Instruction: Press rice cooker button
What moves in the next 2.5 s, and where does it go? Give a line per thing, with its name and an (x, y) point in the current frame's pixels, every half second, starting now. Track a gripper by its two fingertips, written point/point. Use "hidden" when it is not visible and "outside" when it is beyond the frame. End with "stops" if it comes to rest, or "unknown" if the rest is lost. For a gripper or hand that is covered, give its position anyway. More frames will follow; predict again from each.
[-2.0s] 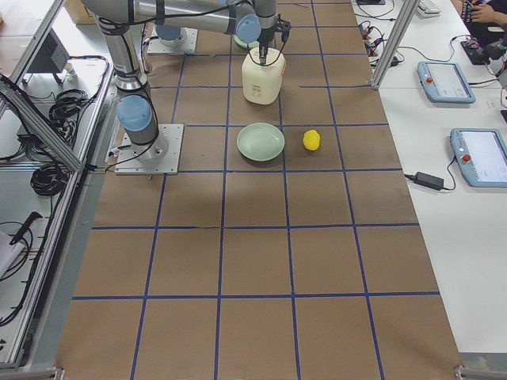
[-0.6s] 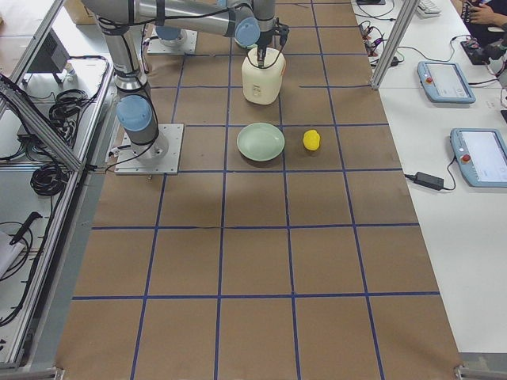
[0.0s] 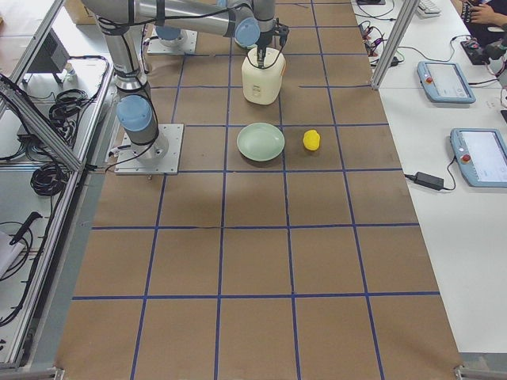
robot gripper: (260, 66)/(262, 66) (259, 65)/(262, 65) (266, 64)/(268, 64) (277, 64)/(279, 64) (284, 64)/(286, 64) (280, 66)/(282, 66)

